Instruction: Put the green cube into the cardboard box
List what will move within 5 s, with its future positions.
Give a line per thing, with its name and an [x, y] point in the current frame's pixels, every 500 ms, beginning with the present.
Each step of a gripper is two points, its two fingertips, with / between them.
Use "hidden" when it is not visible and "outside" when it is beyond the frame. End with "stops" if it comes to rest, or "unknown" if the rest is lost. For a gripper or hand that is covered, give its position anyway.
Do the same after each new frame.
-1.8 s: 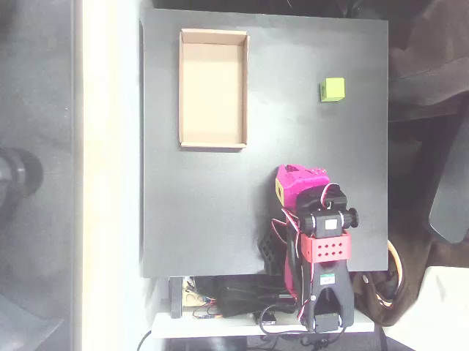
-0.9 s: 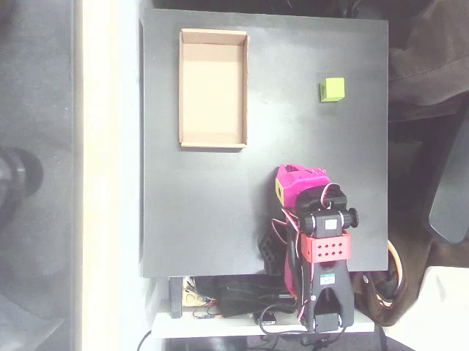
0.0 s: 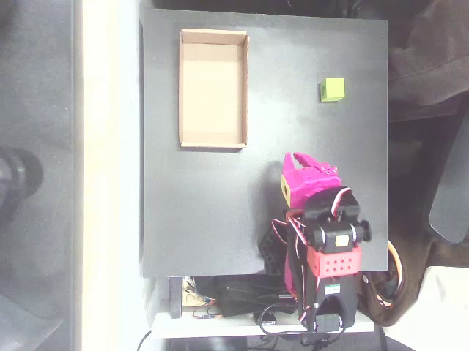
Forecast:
pink gripper: [288, 154]/[295, 154] [297, 131]/[305, 132] [311, 108]/[320, 109] [332, 82]/[341, 84] [339, 69]/[358, 73] [331, 71]/[361, 77] [321, 76]/[356, 81] [318, 83]/[352, 88] [317, 89]/[351, 95] [315, 89]/[350, 94] [315, 88]/[347, 94]

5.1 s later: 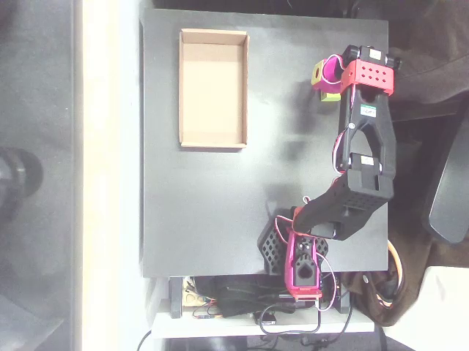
green cube: [333, 89] [332, 89] [339, 79] [365, 50] [356, 32] [293, 36] [239, 50] [221, 68] hidden hidden hidden
pink gripper: [315, 88]/[346, 94] [318, 88]/[344, 93] [326, 77]/[352, 83] [349, 47]/[379, 54] [338, 29]/[373, 32] [274, 37]/[310, 29] [222, 55]/[254, 41] [207, 74]/[233, 60] [203, 86]/[227, 74] [202, 92]/[225, 80] [202, 92]/[228, 78]

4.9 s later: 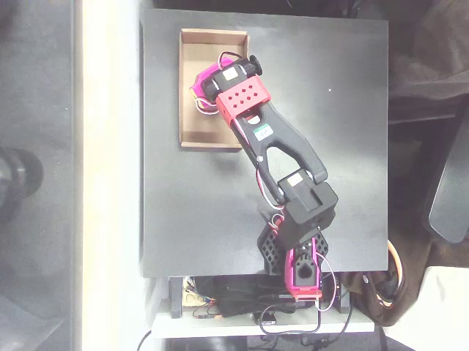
pink gripper: [202, 92]/[227, 78] [202, 92]/[232, 76] [202, 88]/[236, 68] [219, 51]/[259, 32] [286, 19]/[333, 10] [329, 33]/[363, 32] [336, 75]/[347, 77] [316, 108]/[325, 109] [300, 134]/[307, 135] [291, 154]/[298, 155] [289, 165]/[295, 166]

